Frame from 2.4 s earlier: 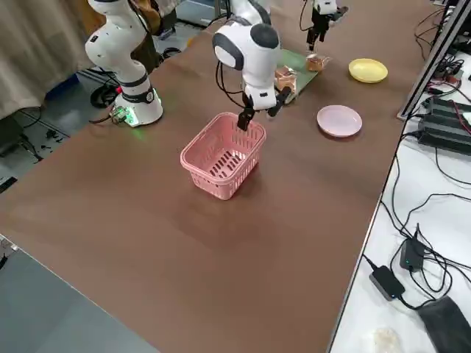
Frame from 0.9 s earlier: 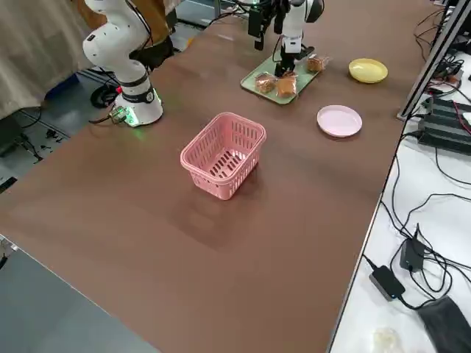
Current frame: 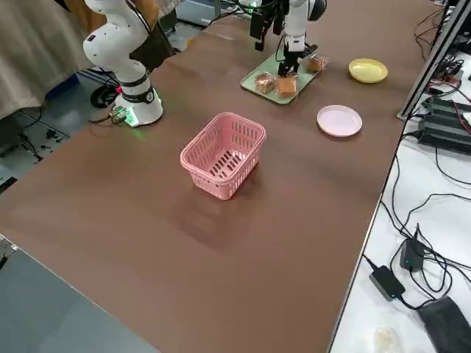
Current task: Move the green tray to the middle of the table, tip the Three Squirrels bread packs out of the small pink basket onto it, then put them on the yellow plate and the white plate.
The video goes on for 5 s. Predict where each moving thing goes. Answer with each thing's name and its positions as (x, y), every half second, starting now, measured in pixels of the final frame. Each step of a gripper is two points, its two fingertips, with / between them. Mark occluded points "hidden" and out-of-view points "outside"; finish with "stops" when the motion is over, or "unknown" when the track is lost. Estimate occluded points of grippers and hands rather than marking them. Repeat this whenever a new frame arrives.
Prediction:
wrapped bread pack: (288, 74) (286, 69) (284, 64) (282, 60) (282, 59) (283, 56) stops
right gripper: (283, 76)/(294, 73) (280, 72)/(290, 68) (278, 68)/(286, 63) (275, 64)/(282, 59) (275, 62)/(282, 57) (276, 59)/(283, 54) (283, 51)/(287, 47) (286, 47)/(292, 43) (284, 52)/(296, 43) (272, 68)/(282, 59) (262, 81)/(271, 73)

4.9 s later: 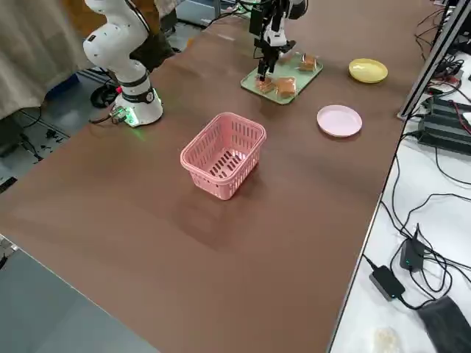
right gripper: (262, 81)/(272, 73) (261, 83)/(270, 76) (260, 85)/(268, 78) (258, 85)/(266, 78) (261, 81)/(270, 72) (263, 76)/(273, 67) (275, 64)/(284, 56) (302, 42)/(308, 36) (329, 19)/(333, 17) outside outside

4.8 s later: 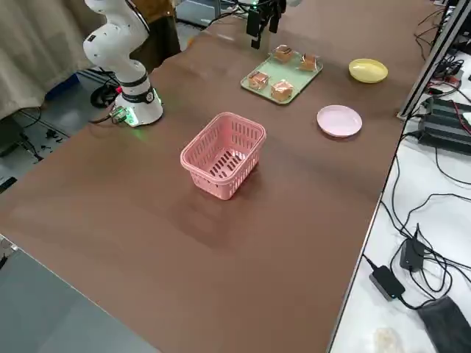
left gripper: (255, 49)/(273, 32) (270, 54)/(285, 38) (285, 60)/(298, 44) (286, 68)/(299, 55) (284, 78)/(296, 67) (281, 85)/(294, 75) (279, 90)/(292, 80) (278, 92)/(290, 83) (277, 94)/(289, 84) (278, 93)/(288, 85) (281, 92)/(288, 86)

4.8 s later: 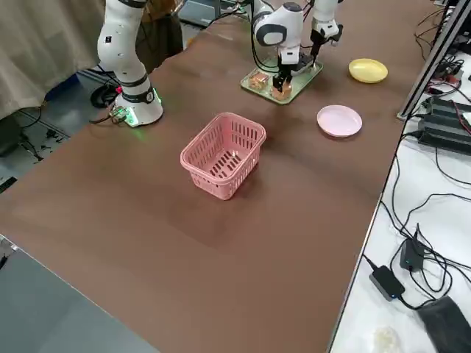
wrapped bread pack: (281, 90) (285, 90) (289, 89) (294, 89) (309, 91) (322, 96) (333, 106) (340, 115) (339, 121) stops
wrapped bread pack: (308, 63) hidden hidden hidden hidden (310, 57) hidden hidden (367, 45) (368, 54) (370, 66)
left gripper: (280, 92)/(286, 86) (284, 91)/(290, 86) (288, 90)/(294, 85) (291, 90)/(297, 85) (308, 92)/(312, 86) (322, 97)/(326, 91) (333, 107)/(337, 101) (339, 114)/(345, 107) (338, 116)/(347, 105) (328, 100)/(337, 89) (315, 79)/(325, 68)
right gripper: (311, 65)/(315, 60) (311, 65)/(314, 60) (310, 66)/(314, 61) (309, 67)/(313, 62) (308, 62)/(313, 57) (312, 56)/(317, 52) (324, 50)/(329, 45) (340, 45)/(345, 41) (362, 42)/(366, 39) (366, 50)/(373, 46) (367, 61)/(375, 54)

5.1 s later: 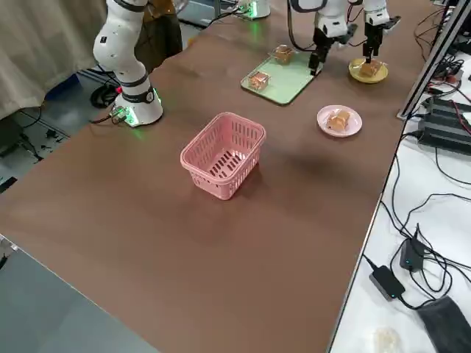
wrapped bread pack: (258, 80) (258, 80) (258, 80) (259, 80) (259, 80) (260, 80) (260, 79) (274, 77) (296, 79) (319, 88) (342, 96)
wrapped bread pack: (283, 54) (283, 54) (283, 54) (284, 54) (285, 54) (285, 55) (285, 55) hidden hidden hidden (365, 20)
left gripper: (313, 75)/(322, 64) (290, 76)/(301, 65) (268, 76)/(279, 66) (258, 79)/(270, 69) (256, 82)/(268, 73) (256, 83)/(266, 75) (256, 83)/(264, 77) (267, 81)/(273, 76) (286, 83)/(293, 78) (308, 92)/(315, 87) (330, 101)/(338, 96)
right gripper: (367, 63)/(376, 56) (347, 58)/(356, 50) (326, 53)/(337, 44) (306, 52)/(317, 42) (286, 53)/(297, 43) (281, 55)/(291, 47) (281, 58)/(289, 51) (284, 56)/(291, 51) (298, 49)/(305, 44) (323, 39)/(329, 34) (348, 28)/(354, 23)

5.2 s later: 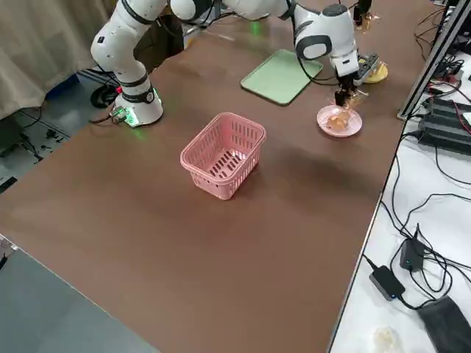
wrapped bread pack: (351, 99) (351, 104) (352, 109) (351, 112) (350, 111) (348, 110) stops
wrapped bread pack: (365, 20) (370, 31) (376, 42) (379, 50) (377, 55) (376, 58) stops
left gripper: (339, 105)/(347, 100) (340, 110)/(347, 105) (340, 115)/(347, 110) (338, 119)/(348, 111) (334, 120)/(348, 109) (332, 120)/(349, 106) (332, 117)/(349, 103) (337, 115)/(351, 101) (322, 93)/(337, 77) (307, 70)/(323, 53) (294, 52)/(311, 35)
right gripper: (358, 24)/(364, 19) (363, 34)/(369, 30) (368, 45)/(374, 40) (370, 52)/(377, 47) (368, 57)/(376, 49) (368, 59)/(377, 50) (371, 57)/(380, 49) (377, 32)/(385, 22) outside outside outside

